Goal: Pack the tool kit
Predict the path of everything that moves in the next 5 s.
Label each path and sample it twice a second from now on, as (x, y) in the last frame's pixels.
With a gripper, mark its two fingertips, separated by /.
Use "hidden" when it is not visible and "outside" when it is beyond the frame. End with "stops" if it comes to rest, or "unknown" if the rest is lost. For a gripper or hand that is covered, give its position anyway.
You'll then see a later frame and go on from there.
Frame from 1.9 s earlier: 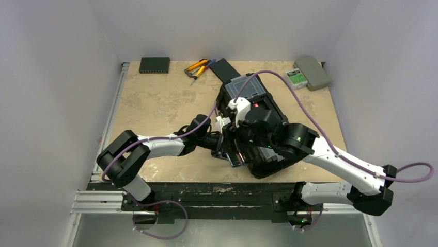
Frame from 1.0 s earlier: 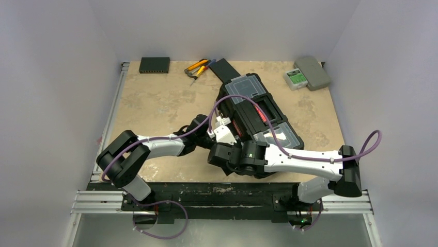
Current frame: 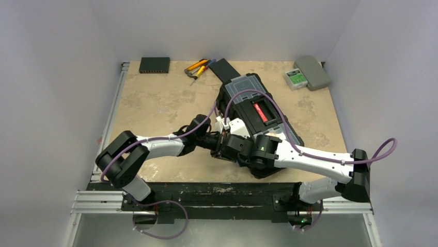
left gripper: (232, 162)/(235, 156) (232, 162)/(235, 156) (232, 162)/(235, 156) (232, 162)/(235, 156) (231, 162)/(233, 159) (234, 164)/(236, 162) (239, 164)/(239, 161) (243, 163)/(243, 159) stops
right gripper: (224, 160)/(223, 154) (237, 166)/(232, 160) (238, 168)/(233, 161) (238, 169)/(234, 162) (242, 168)/(238, 162) (245, 166)/(241, 160) (245, 165)/(241, 158) (246, 164)/(242, 158) (247, 163)/(242, 157) (247, 162)/(242, 155) (246, 160)/(242, 154)

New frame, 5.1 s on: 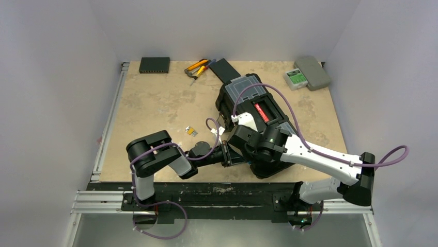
right gripper: (246, 160)/(242, 154) (247, 158)/(243, 151) (248, 157)/(244, 151) (247, 162)/(243, 155) (246, 164)/(242, 158) (252, 162)/(249, 154) (253, 162)/(250, 154) (255, 162)/(251, 155) (259, 163)/(255, 155) (251, 172)/(247, 164) (245, 179)/(242, 171)

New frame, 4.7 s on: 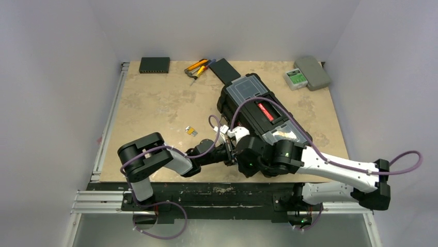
left gripper: (242, 161)/(244, 155) (242, 161)/(244, 155) (242, 161)/(244, 155) (242, 161)/(244, 155) (242, 161)/(245, 155) (243, 162)/(245, 156) (243, 163)/(244, 158) (242, 165)/(243, 159) (239, 167)/(239, 162) (237, 168)/(237, 165) (244, 166)/(244, 161)
right gripper: (247, 176)/(243, 169) (244, 181)/(240, 174) (242, 181)/(238, 174) (245, 169)/(241, 163) (247, 166)/(243, 160) (247, 166)/(243, 160) (247, 167)/(242, 161) (247, 170)/(243, 164) stops

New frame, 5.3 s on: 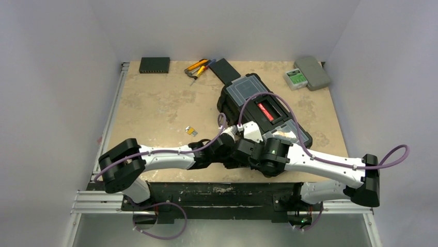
right gripper: (251, 169)/(247, 162) (278, 157)/(274, 150) (287, 131)/(283, 124) (289, 132)/(285, 125) (290, 133)/(286, 126) (292, 134)/(287, 127) (277, 129)/(274, 123) (272, 128)/(270, 121) (272, 129)/(270, 122) (279, 130)/(276, 123) (292, 128)/(289, 121)

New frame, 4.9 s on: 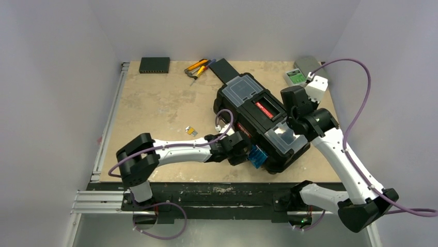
black toolbox: (263, 123) (263, 123) (263, 123) (263, 123) (262, 122) (252, 121) (246, 121) (244, 121) (241, 122) stops
left gripper: (244, 162)/(248, 158) (234, 152)/(238, 147) (225, 135)/(229, 130) (224, 129)/(228, 125) (221, 121)/(226, 119) (213, 111)/(218, 109) (204, 105)/(209, 102) (192, 135)/(197, 133) (202, 154)/(207, 151) (205, 159)/(210, 154) (205, 161)/(210, 156)
right gripper: (291, 128)/(287, 121) (302, 122)/(298, 115) (297, 123)/(293, 117) (294, 123)/(291, 117) (290, 122)/(288, 117) (278, 124)/(276, 119) (276, 132)/(274, 127) (276, 136)/(274, 131) (269, 142)/(269, 137) (267, 146)/(266, 141) (266, 146)/(266, 141)

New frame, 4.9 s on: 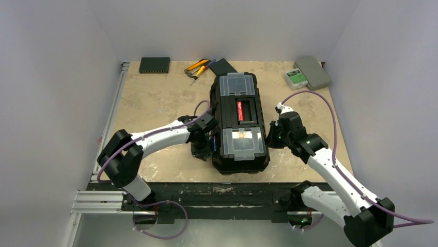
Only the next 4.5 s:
black toolbox: (240, 123) (240, 123) (240, 123) (241, 122) (242, 122) (242, 122) (244, 123) (247, 124) (249, 125) (252, 126)
left gripper: (205, 160)/(210, 156) (206, 162)/(211, 157) (208, 162)/(212, 157) (212, 160)/(215, 155) (212, 155)/(215, 150) (212, 150)/(213, 145) (223, 157)/(223, 141) (219, 152)/(220, 137) (211, 143)/(214, 133) (202, 134)/(208, 129)
right gripper: (266, 146)/(266, 141) (266, 146)/(266, 141) (267, 146)/(266, 140) (271, 143)/(270, 137) (278, 139)/(277, 131) (285, 143)/(282, 130) (277, 144)/(270, 130) (269, 141)/(261, 127) (260, 136)/(251, 123) (251, 132)/(242, 119)

